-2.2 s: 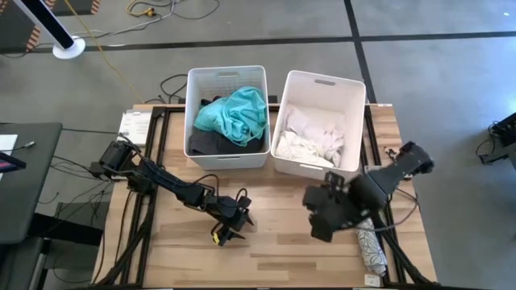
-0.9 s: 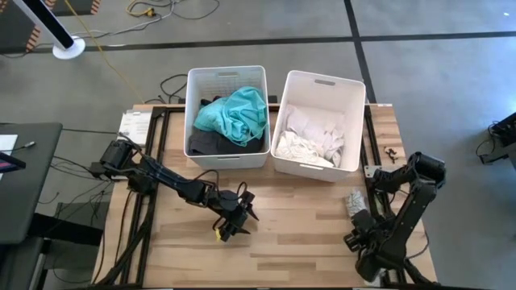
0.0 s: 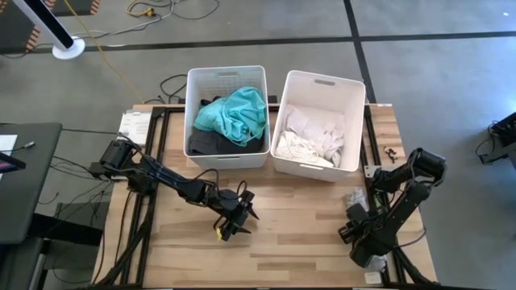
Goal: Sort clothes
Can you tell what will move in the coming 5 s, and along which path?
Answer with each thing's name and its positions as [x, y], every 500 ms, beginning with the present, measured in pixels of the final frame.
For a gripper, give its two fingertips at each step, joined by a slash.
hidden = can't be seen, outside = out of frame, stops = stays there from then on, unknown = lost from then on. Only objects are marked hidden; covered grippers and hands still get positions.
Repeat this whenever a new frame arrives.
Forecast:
rolled white patterned cloth: [366, 229] [364, 230] [335, 239] [310, 241] [296, 237] [295, 232] [289, 208] [285, 163] [296, 143] [310, 131] [321, 124]
robot's left gripper: [258, 221]/[250, 233] [258, 221]/[250, 233] [260, 221]/[252, 233] [262, 221]/[255, 233] [268, 220]/[260, 234] [267, 211]/[260, 226] [256, 199]/[250, 215] [253, 209]/[246, 222] [246, 209]/[240, 223] stops
robot's right gripper: [352, 222]/[362, 217] [352, 221]/[353, 221] [321, 236]/[321, 235] [297, 238]/[298, 237] [286, 235]/[286, 234] [284, 233]/[285, 231] [283, 212]/[283, 211] [274, 168]/[274, 166] [292, 107]/[293, 106] [311, 95]/[312, 94] [315, 112]/[316, 111]

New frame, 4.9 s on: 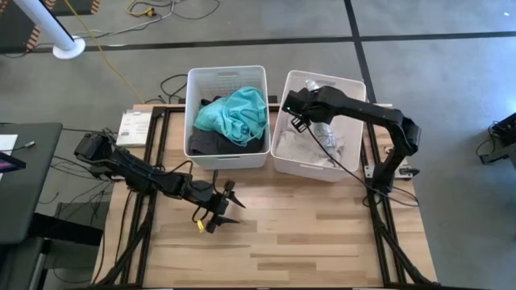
rolled white patterned cloth: [321, 122] [320, 132] stops
robot's left gripper: [245, 209]/[239, 223] [245, 209]/[239, 223] [245, 209]/[239, 223] [245, 209]/[239, 223] [244, 208]/[238, 222] [234, 202]/[227, 217] [219, 192]/[213, 208] [200, 181]/[194, 197] [190, 178]/[183, 194] stops
robot's right gripper: [315, 108]/[316, 107] [314, 127]/[315, 126] [310, 133]/[314, 130] [304, 130]/[312, 124] [302, 124]/[310, 117] [309, 140]/[314, 130] [301, 168]/[303, 154] [308, 196]/[307, 180] [314, 208]/[312, 192] [321, 202]/[319, 187] [329, 214]/[325, 199]

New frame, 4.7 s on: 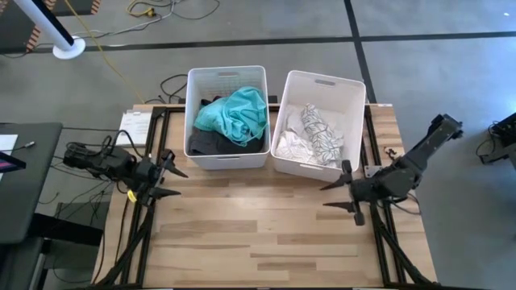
robot's left gripper: [188, 178]/[182, 193] [191, 184]/[184, 199] [190, 192]/[181, 207] [195, 196]/[187, 209] [197, 196]/[188, 210] [198, 194]/[191, 208] stops
robot's right gripper: [323, 204]/[320, 190] [332, 216]/[328, 203] [337, 221]/[332, 211] [336, 218]/[333, 210] [333, 215]/[330, 207] [327, 208]/[324, 200] [327, 208]/[325, 201] [327, 208]/[324, 202] [324, 208]/[322, 202] [337, 229]/[332, 223] [342, 226]/[337, 220]

